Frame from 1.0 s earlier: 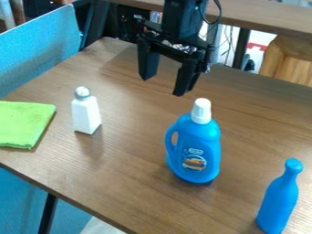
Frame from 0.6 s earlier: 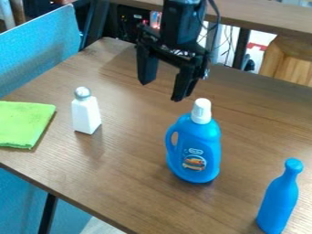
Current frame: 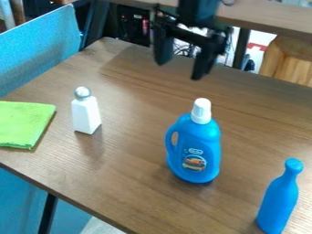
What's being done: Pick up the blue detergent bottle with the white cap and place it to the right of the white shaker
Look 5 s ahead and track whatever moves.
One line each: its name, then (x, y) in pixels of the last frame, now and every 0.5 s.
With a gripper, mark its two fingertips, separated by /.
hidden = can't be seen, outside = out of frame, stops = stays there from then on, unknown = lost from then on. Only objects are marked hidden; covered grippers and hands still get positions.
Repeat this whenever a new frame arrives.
blue detergent bottle with white cap: (195, 145) (195, 145) (195, 145) (195, 145) (190, 131) (184, 114) (178, 97) (147, 75) (153, 71) (159, 80) (159, 82)
black robot gripper: (162, 63)/(197, 78) (189, 80)/(224, 95) (188, 91)/(223, 109) (188, 106)/(224, 124) (184, 97)/(214, 112) (178, 81)/(203, 93) (172, 66)/(191, 74) (142, 46)/(157, 54) (148, 43)/(159, 51) (153, 51)/(165, 58) (157, 45)/(171, 55)

